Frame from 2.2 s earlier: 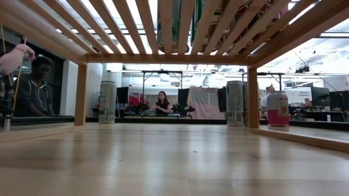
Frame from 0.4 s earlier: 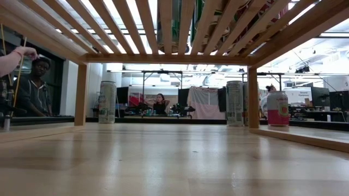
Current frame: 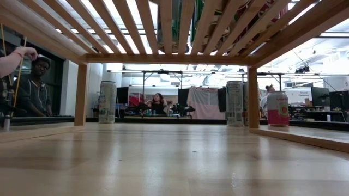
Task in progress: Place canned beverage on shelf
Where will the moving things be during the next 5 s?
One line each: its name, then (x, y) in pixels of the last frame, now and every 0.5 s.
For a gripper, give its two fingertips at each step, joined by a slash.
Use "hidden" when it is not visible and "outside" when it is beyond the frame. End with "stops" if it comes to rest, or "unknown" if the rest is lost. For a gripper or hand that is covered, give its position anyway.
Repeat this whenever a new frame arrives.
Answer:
silver can with red and green label: hidden (171, 4) (164, 10) (164, 10) (164, 11) (164, 11) (164, 11) (165, 13) stops

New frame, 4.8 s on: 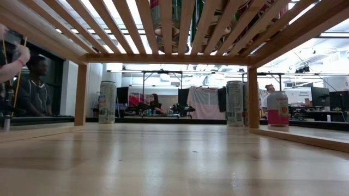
tall silver can: (235, 103) (235, 103) (235, 103) (235, 103) (235, 103) (235, 103) (235, 103) (235, 103) (233, 103) (228, 98) (223, 89)
right gripper: outside outside outside outside outside (216, 60)/(233, 60) (221, 76)/(238, 77) (224, 83)/(240, 83) (224, 83)/(238, 83) (220, 78)/(234, 78) (216, 68)/(230, 69)

